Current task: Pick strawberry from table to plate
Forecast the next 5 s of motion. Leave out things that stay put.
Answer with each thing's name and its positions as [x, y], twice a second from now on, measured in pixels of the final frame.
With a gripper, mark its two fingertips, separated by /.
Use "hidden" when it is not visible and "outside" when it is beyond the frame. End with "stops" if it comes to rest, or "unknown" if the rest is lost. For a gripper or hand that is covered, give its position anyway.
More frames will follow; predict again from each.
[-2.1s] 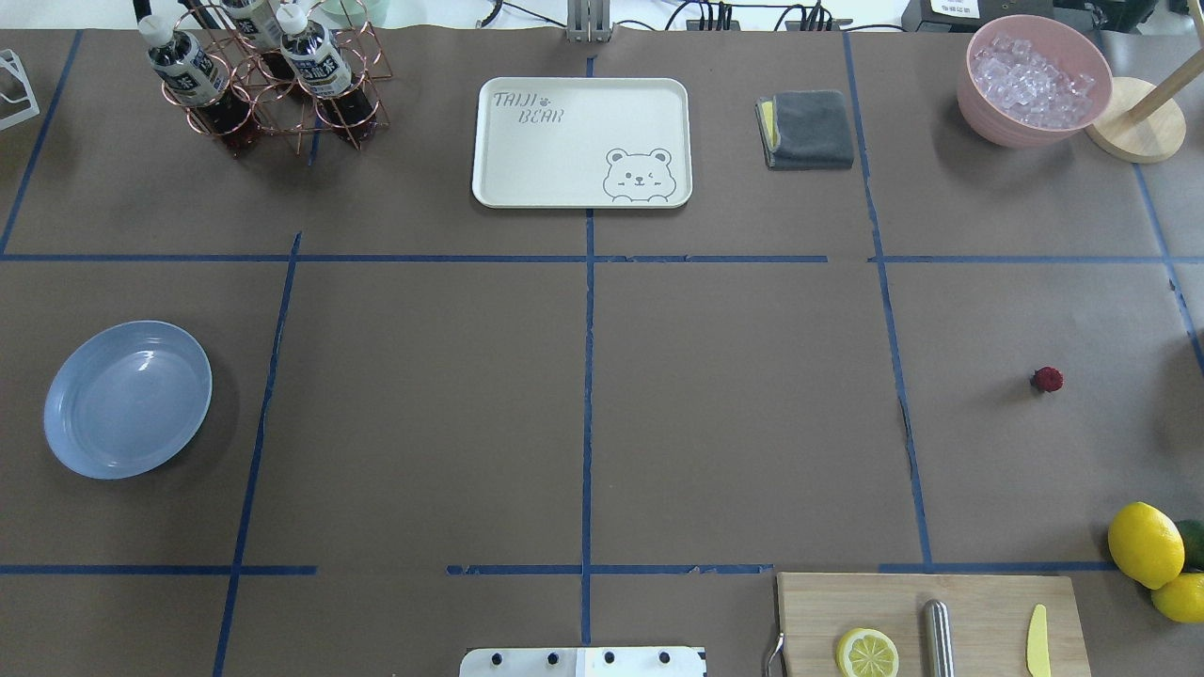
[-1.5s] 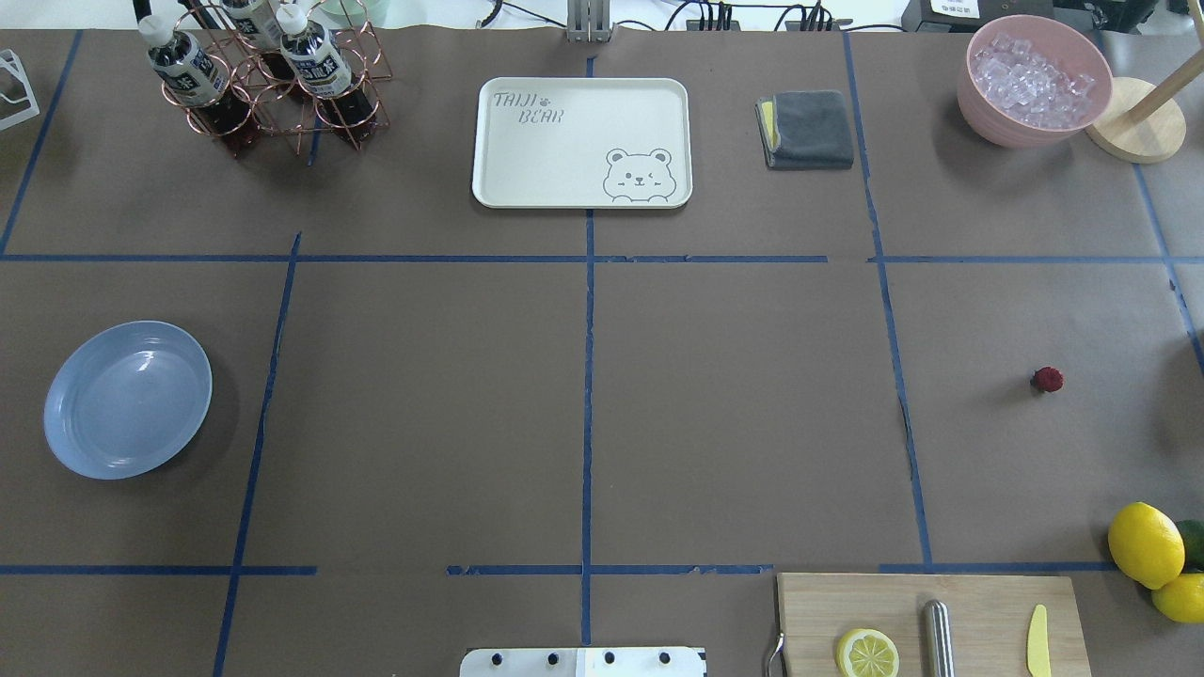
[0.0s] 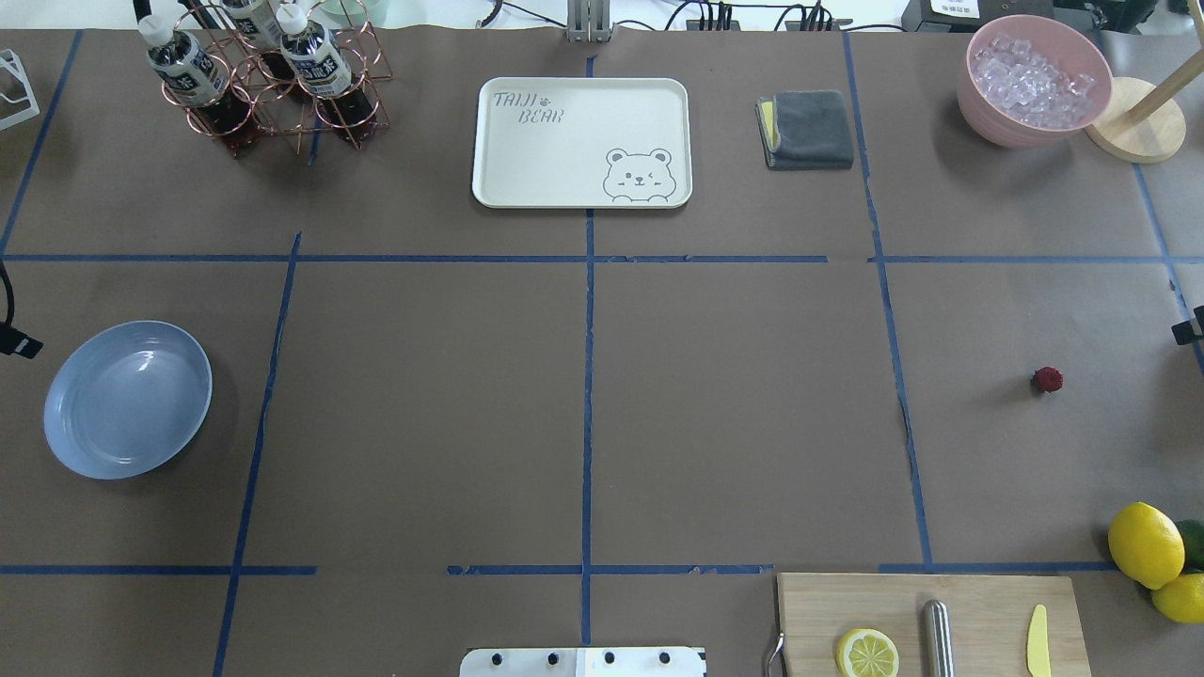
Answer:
blue plate: [128, 399] [128, 399] [128, 399] [129, 410] [207, 373] [412, 324] [583, 379] [614, 401] [600, 401] stops
robot's left gripper: outside/[47, 364] [29, 358]/[70, 384] [57, 374]/[80, 390] [76, 385]/[79, 387] [138, 359]/[141, 360] [357, 333]/[360, 332] [523, 395]/[526, 394] [544, 421]/[548, 421] [521, 415]/[525, 414] [514, 417]/[529, 414] [484, 386]/[547, 369]
robot's right gripper: [1172, 335]/outside [1170, 337]/outside [1170, 337]/outside [1169, 337]/outside [1167, 334]/outside [1161, 326]/outside [1160, 325]/outside [1159, 324]/outside [1159, 324]/outside [1151, 322]/outside [1064, 329]/[1125, 333]

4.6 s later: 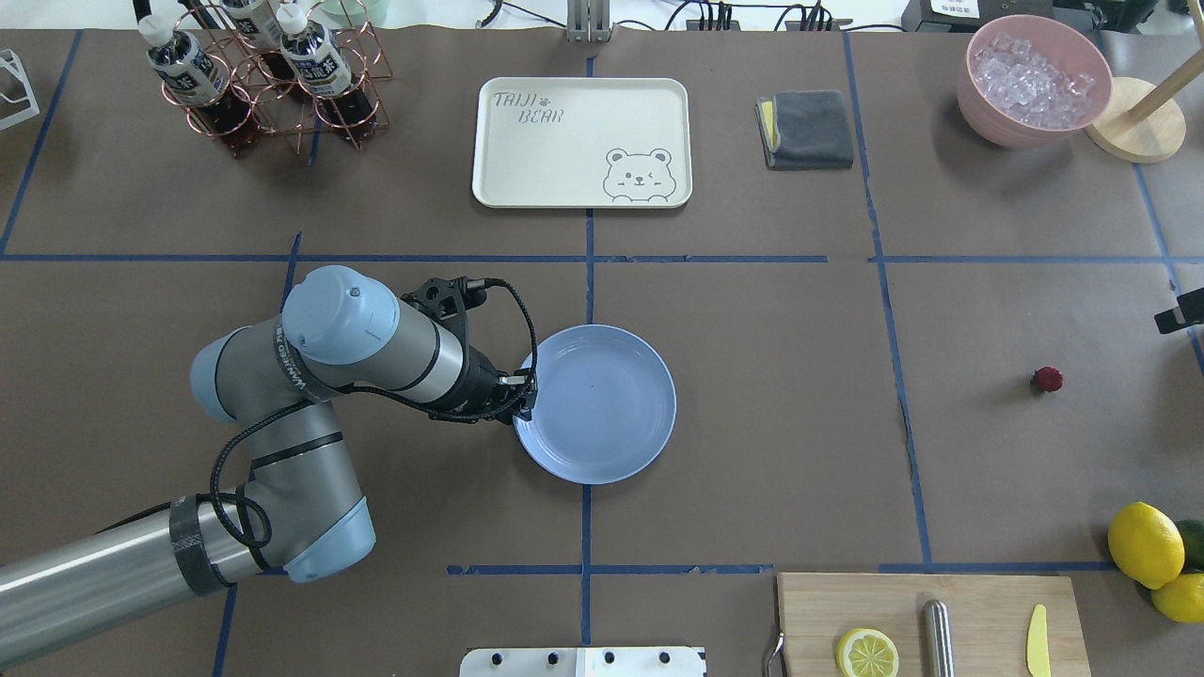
red strawberry: [1046, 380] [1046, 380] [1046, 380] hidden hidden hidden hidden hidden hidden [687, 365] hidden
robot's left gripper: [505, 415]/[539, 407] [481, 372]/[545, 353] [478, 359]/[543, 339] [476, 358]/[540, 338] [475, 358]/[538, 337] [474, 356]/[538, 336] [474, 355]/[538, 335] [460, 352]/[524, 333] [404, 322]/[468, 320] [333, 309]/[396, 318] [294, 300]/[356, 314]
robot's right gripper: [1134, 320]/[1196, 319] [1040, 341]/[1104, 343] [1026, 371]/[1094, 368] [1010, 388]/[1073, 383] [1007, 386]/[1058, 381] [1013, 384]/[1049, 381] [1015, 379]/[1038, 377] [966, 354]/[989, 354] [822, 329]/[844, 334] [673, 359]/[698, 366] [597, 383]/[622, 390]

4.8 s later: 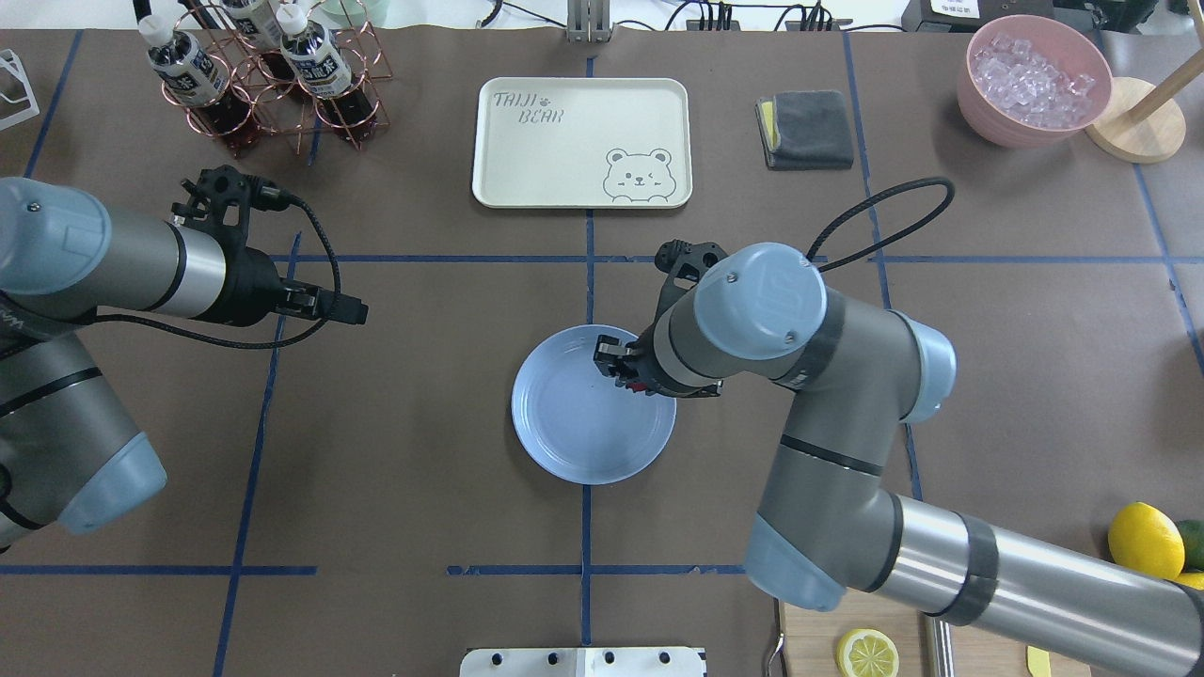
red strawberry: [636, 382] hidden hidden hidden hidden hidden [589, 399] stops
robot's left gripper: [304, 303]/[366, 316] [293, 300]/[355, 314] [295, 300]/[357, 314] [296, 299]/[358, 313] [297, 299]/[359, 313] [295, 300]/[357, 314] [267, 302]/[329, 317] [130, 271]/[192, 300] outside outside outside
robot's right gripper: [623, 379]/[648, 386] [587, 390]/[612, 396] [587, 400]/[611, 406] [586, 403]/[610, 409] [576, 402]/[601, 408] [558, 389]/[626, 405] [643, 355]/[719, 370] [845, 314]/[923, 315] [1065, 268]/[1144, 258] outside outside

